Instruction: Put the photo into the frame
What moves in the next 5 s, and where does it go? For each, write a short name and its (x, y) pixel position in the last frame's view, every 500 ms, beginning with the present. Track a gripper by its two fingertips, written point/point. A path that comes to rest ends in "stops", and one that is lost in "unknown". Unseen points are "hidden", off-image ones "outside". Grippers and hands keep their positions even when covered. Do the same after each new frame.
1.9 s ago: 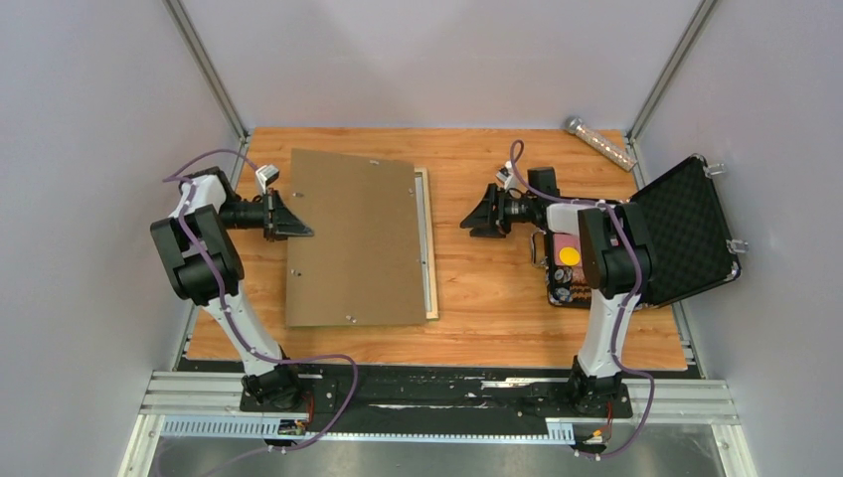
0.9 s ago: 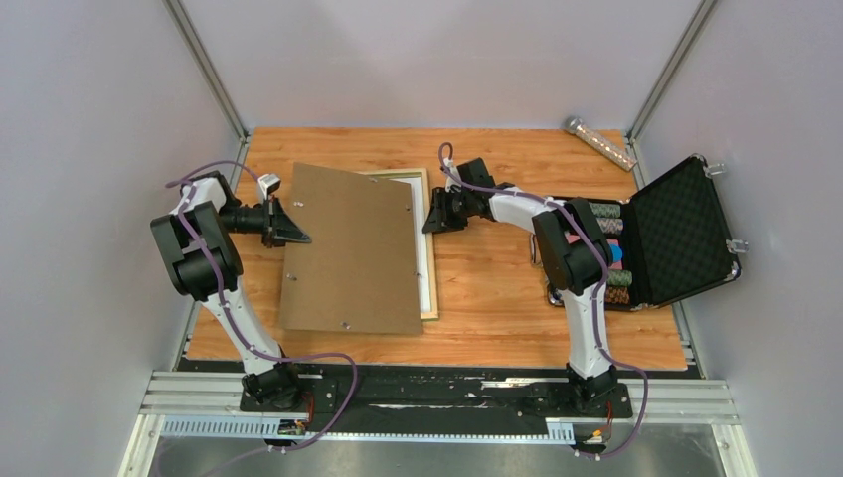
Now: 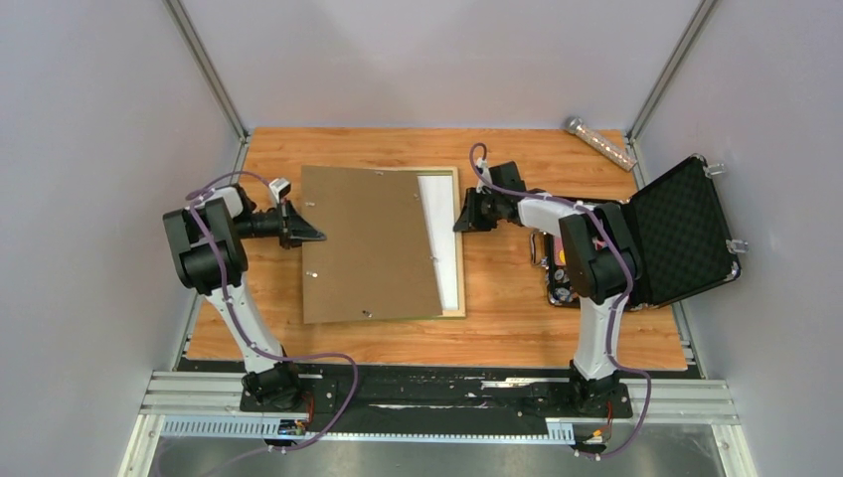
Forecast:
brown backing board: (366, 241) (386, 235) (395, 234) (404, 233) (407, 235) stops
wooden picture frame with white insert: (391, 240) (408, 241) (414, 242) (419, 244) (419, 244) (420, 244) (420, 244) (420, 245) stops
robot's left gripper: (326, 237)/(326, 237) (345, 228)/(345, 228) (362, 223)/(362, 223) (365, 225)/(365, 225) (370, 224)/(370, 224) (374, 228)/(374, 228) stops
robot's right gripper: (457, 229)/(462, 229) (474, 229)/(478, 230) (478, 230)/(482, 231) (479, 230)/(483, 231) (479, 230)/(483, 231) (480, 230)/(486, 231) (482, 230)/(489, 230) (483, 218)/(491, 217) (480, 225)/(488, 224) stops

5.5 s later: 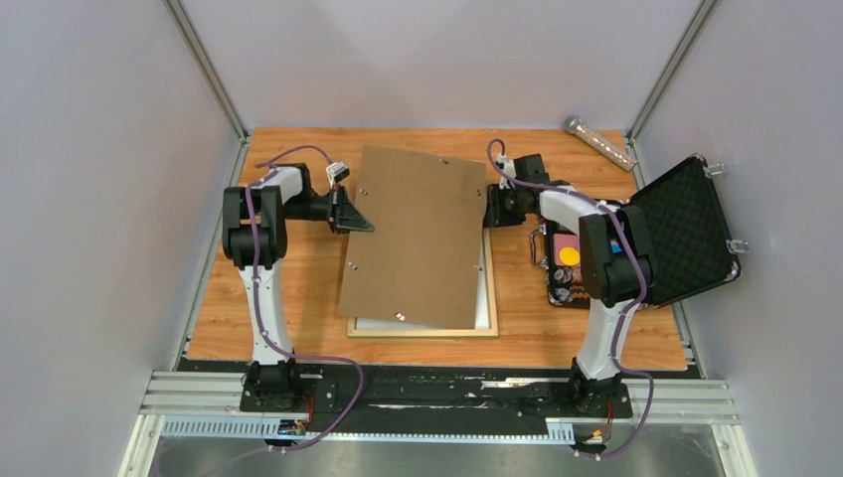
brown backing board: (416, 236) (413, 199) (413, 179) (425, 197) (421, 209) (420, 209) (419, 210) (411, 211) (414, 224) (415, 231) (417, 232)
robot's left gripper: (374, 228)/(374, 228) (369, 184)/(369, 184) (370, 168)/(370, 168) (379, 186)/(379, 186) (379, 202)/(379, 202) (379, 201)/(379, 201) (379, 201)/(379, 201) (373, 204)/(373, 204) (375, 213)/(375, 213) (377, 219)/(377, 219) (380, 217)/(380, 217)
robot's right gripper: (485, 225)/(494, 224) (489, 217)/(498, 217) (500, 216)/(509, 216) (505, 217)/(515, 218) (502, 215)/(511, 216) (480, 227)/(489, 226) (482, 235)/(491, 234) (492, 233)/(501, 232) (503, 229)/(512, 229) (497, 236)/(506, 236) (496, 239)/(504, 238)

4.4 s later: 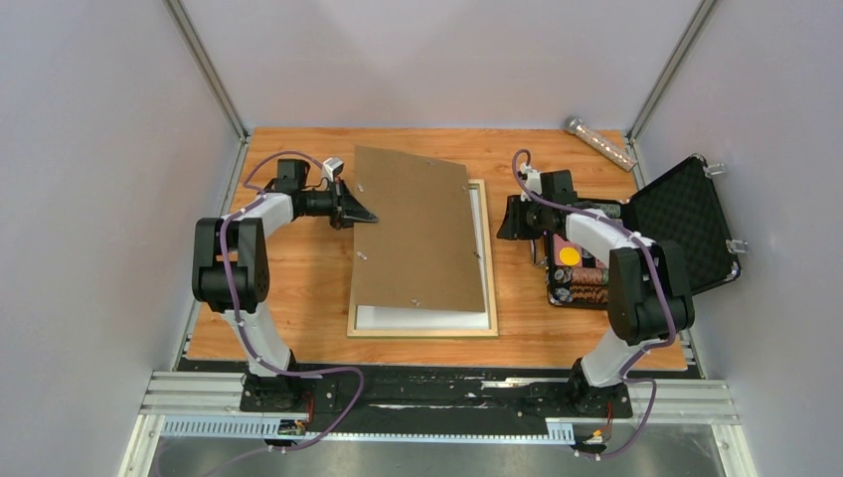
robot's right gripper: (498, 235)/(507, 235) (496, 239)/(504, 238) (496, 239)/(504, 238) (496, 239)/(504, 238) (496, 239)/(504, 238) (496, 239)/(504, 238) (496, 239)/(504, 238) (496, 239)/(504, 238) (488, 247)/(494, 246) (490, 264)/(495, 262) (487, 268)/(492, 266)

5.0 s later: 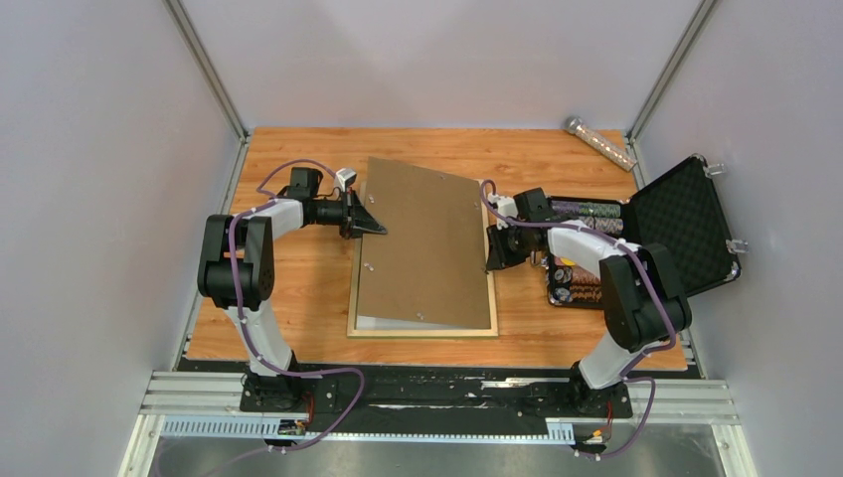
robot's left gripper: (387, 231)/(387, 231) (387, 232)/(387, 232) (387, 233)/(387, 233) (386, 235)/(386, 235) (386, 236)/(386, 236) (383, 243)/(385, 240) (379, 251)/(387, 243) (376, 253)/(390, 238) (380, 253)/(395, 238) (376, 253)/(395, 242) (368, 250)/(390, 240)

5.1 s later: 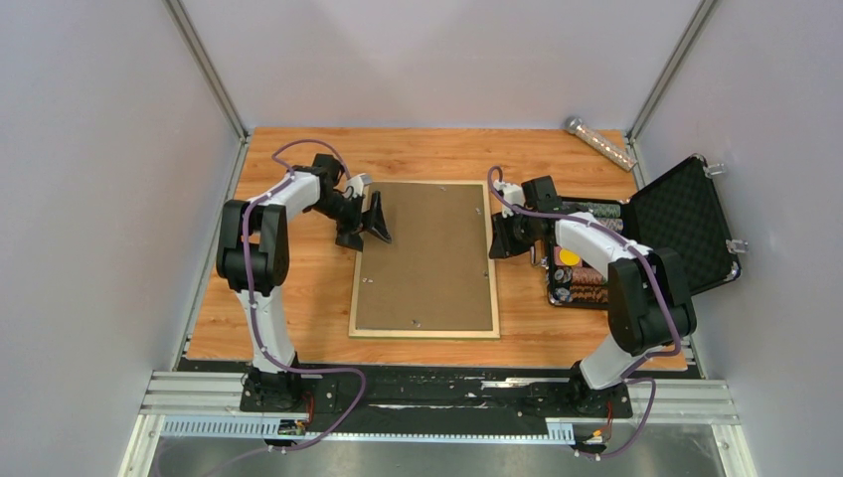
robot's left gripper: (367, 250)/(390, 241) (365, 249)/(390, 245) (358, 239)/(386, 239) (345, 237)/(374, 246) (349, 240)/(370, 246) (360, 240)/(367, 242) stops
robot's right gripper: (490, 256)/(495, 254) (487, 257)/(498, 253) (486, 257)/(499, 252) (479, 258)/(498, 249) (481, 270)/(501, 260) (482, 272)/(501, 262) (484, 274)/(504, 264) (486, 277)/(503, 268) (487, 276)/(496, 271) (488, 274)/(496, 270) (487, 260)/(500, 254)

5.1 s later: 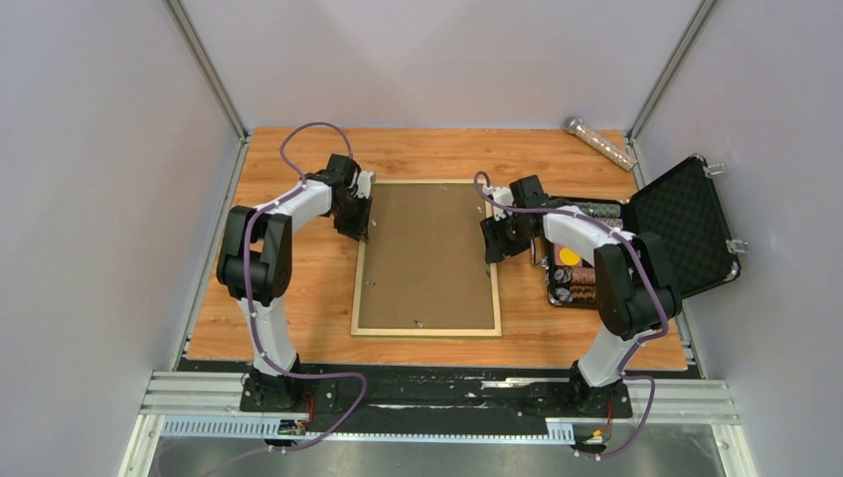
robot's right gripper: (487, 261)/(500, 255) (489, 271)/(501, 265) (488, 273)/(499, 267) (489, 274)/(497, 268) (490, 273)/(497, 268) (490, 274)/(499, 269) (488, 278)/(497, 273) (490, 276)/(497, 273) (486, 269)/(501, 263) (488, 272)/(499, 267) (489, 275)/(498, 270)

